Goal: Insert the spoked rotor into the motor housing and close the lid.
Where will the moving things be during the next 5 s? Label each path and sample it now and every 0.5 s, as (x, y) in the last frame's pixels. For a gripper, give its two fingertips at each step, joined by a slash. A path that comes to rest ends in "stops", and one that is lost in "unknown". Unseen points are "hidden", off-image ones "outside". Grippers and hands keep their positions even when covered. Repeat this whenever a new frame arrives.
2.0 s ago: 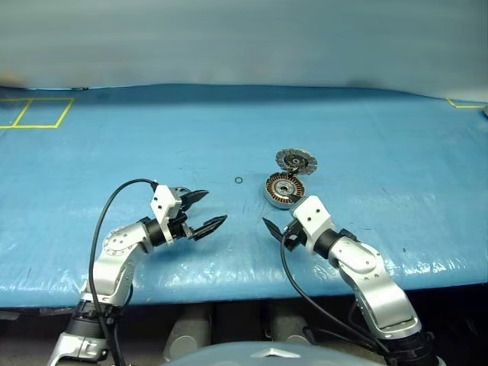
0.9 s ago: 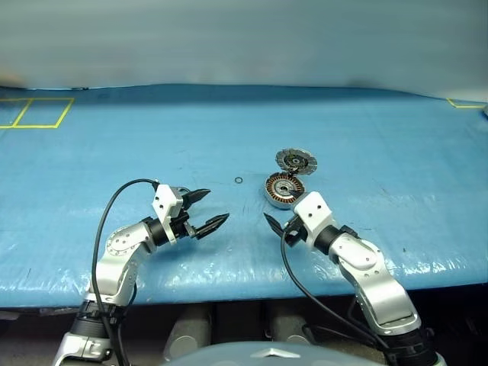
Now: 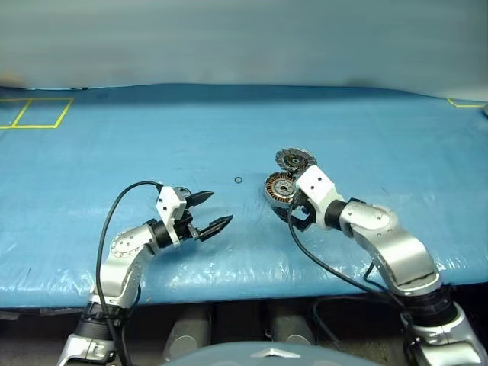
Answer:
motor housing with copper coils: (284, 191) (284, 191) (285, 192) (287, 193) (262, 215) stops
round metal lid: (297, 161) (297, 161) (298, 162) (300, 163) (266, 185) (256, 184) stops
left gripper: (214, 192)/(233, 216) (219, 195)/(238, 219) (218, 197)/(238, 220) (217, 197)/(237, 220) (217, 197)/(236, 220) (217, 197)/(236, 220) (214, 190)/(234, 212) (203, 150)/(223, 171) (222, 153)/(237, 173) (232, 166)/(244, 188) (235, 169)/(246, 191)
right gripper: (271, 207)/(288, 180) (274, 211)/(287, 185) (276, 210)/(285, 188) (275, 207)/(282, 191) (259, 233)/(261, 214) (256, 238)/(258, 214) (251, 241)/(255, 204) (262, 235)/(280, 210) (267, 236)/(289, 214) (271, 235)/(296, 217) (274, 231)/(300, 213)

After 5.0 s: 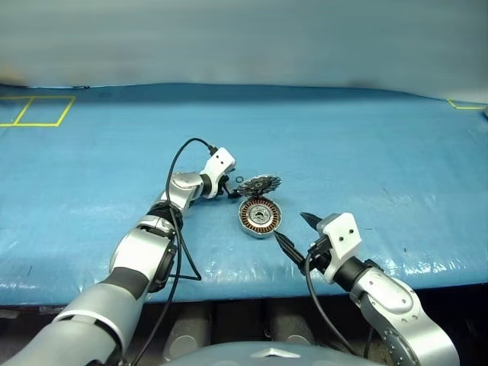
small ring washer: (239, 180) (239, 178) (235, 180) (230, 181) (226, 194) (250, 213) (260, 212) stops
left gripper: (235, 169)/(246, 191) (235, 173)/(241, 183) (233, 177)/(237, 184) (227, 177)/(231, 185) (224, 189)/(227, 200) (247, 208)/(249, 219) (259, 205)/(260, 217) stops
right gripper: (274, 231)/(300, 213) (275, 230)/(303, 213) (274, 229)/(300, 211) (271, 228)/(296, 210) (269, 226)/(294, 209) (267, 236)/(290, 216) (265, 240)/(288, 221) stops

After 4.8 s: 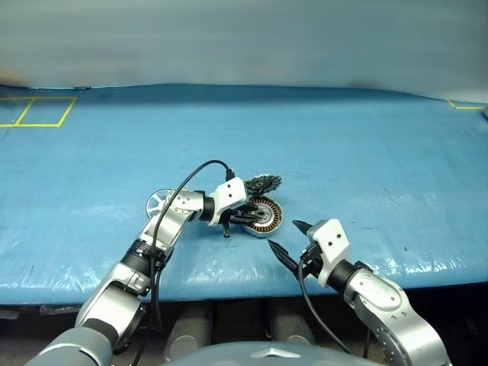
left gripper: (258, 207)/(260, 219) (257, 203)/(261, 217) (256, 199)/(262, 216) (240, 203)/(246, 220) (231, 211)/(240, 227) (234, 215)/(243, 230) (236, 217)/(246, 232) (234, 213)/(243, 228) (220, 206)/(229, 221) (186, 194)/(197, 204) (171, 197)/(178, 212)
right gripper: (268, 239)/(292, 220) (267, 240)/(291, 221) (267, 240)/(291, 221) (266, 222)/(273, 215) (259, 214)/(262, 211) (250, 210)/(253, 207) (254, 211)/(257, 208) (248, 207)/(251, 204) (247, 216)/(250, 213) (250, 239)/(251, 236) (252, 241)/(254, 238)

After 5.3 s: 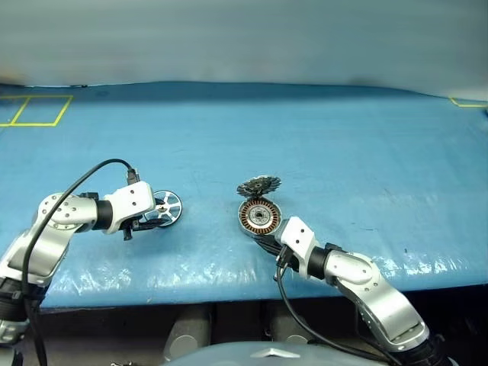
spoked rotor: (163, 209) (162, 209) (159, 209) (157, 211) (160, 212) (171, 211) (224, 210) (251, 210) stops
left gripper: (165, 201)/(168, 220) (161, 199)/(165, 217) (160, 201)/(163, 217) (156, 205)/(159, 217) (159, 204)/(162, 214) (169, 203)/(172, 214) (220, 202)/(223, 216) (247, 201)/(249, 215) stops
right gripper: (254, 239)/(256, 236) (256, 239)/(258, 236) (257, 239)/(260, 235) (259, 238)/(261, 235) (260, 236)/(262, 233) (262, 232)/(265, 230) (269, 229)/(271, 227) stops

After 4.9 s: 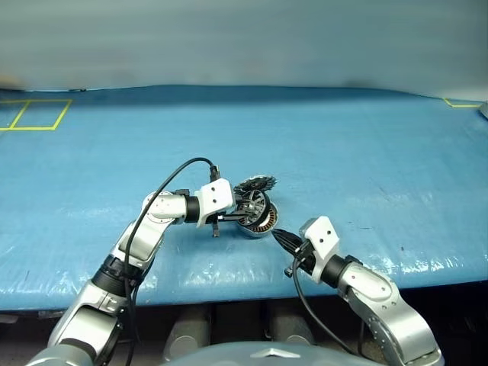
round metal lid: (255, 185) (255, 184) (254, 184) (256, 185) (257, 183) (256, 184) (256, 186) (256, 186) (257, 185) (259, 189) (260, 208)
left gripper: (248, 201)/(250, 214) (252, 197)/(254, 211) (247, 203)/(249, 216) (246, 195)/(252, 219) (239, 191)/(248, 216) (236, 198)/(245, 220) (232, 205)/(241, 225) (222, 197)/(234, 213) (233, 156)/(237, 162) (266, 170)/(267, 173) (272, 208)/(272, 211)
right gripper: (271, 231)/(274, 229) (271, 232)/(273, 230) (271, 231)/(273, 229) (272, 231)/(274, 229) (271, 214)/(273, 212) (263, 214)/(265, 212) (255, 214)/(257, 211) (265, 205)/(268, 203) (263, 227)/(265, 225) (275, 236)/(277, 233) (286, 233)/(288, 232)

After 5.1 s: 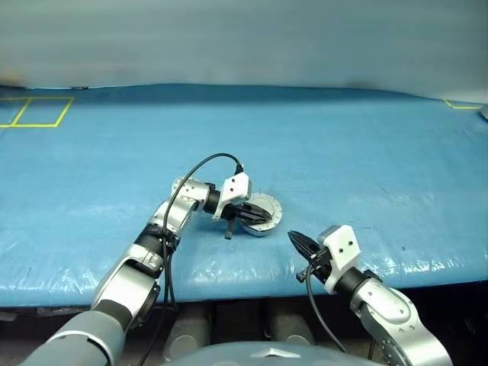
left gripper: (271, 216)/(271, 219) (282, 204)/(282, 208) (242, 203)/(242, 207) (225, 222)/(226, 225) (221, 231)/(223, 233) (222, 228)/(223, 230) (226, 228)/(227, 230) (229, 228)/(230, 230) (230, 229)/(231, 231) (230, 226)/(231, 229) (236, 210)/(237, 212)
right gripper: (287, 233)/(290, 231) (284, 226)/(286, 223) (270, 204)/(279, 197) (249, 207)/(271, 189) (246, 216)/(263, 198) stops

